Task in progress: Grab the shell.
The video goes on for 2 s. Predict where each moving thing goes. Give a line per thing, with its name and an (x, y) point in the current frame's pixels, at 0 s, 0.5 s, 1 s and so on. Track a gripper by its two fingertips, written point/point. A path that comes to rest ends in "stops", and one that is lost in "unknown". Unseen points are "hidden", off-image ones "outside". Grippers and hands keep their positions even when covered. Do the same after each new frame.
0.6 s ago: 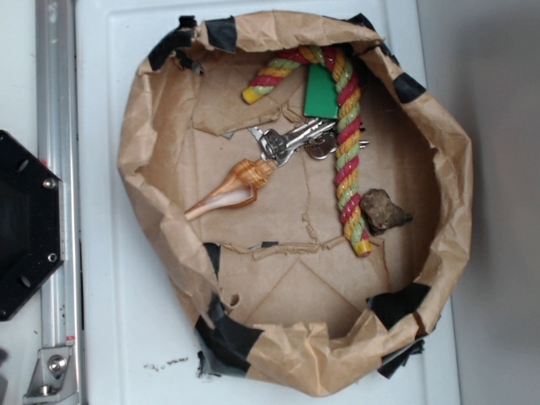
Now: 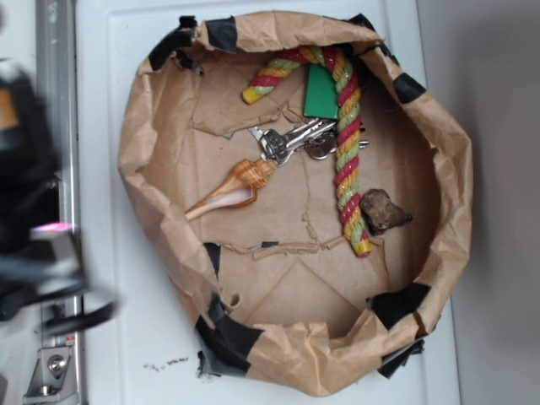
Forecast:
black robot gripper: (52, 175)/(8, 179) (174, 165)/(121, 170) (295, 155)/(235, 160) (305, 166)/(245, 163) (336, 167)/(275, 165)

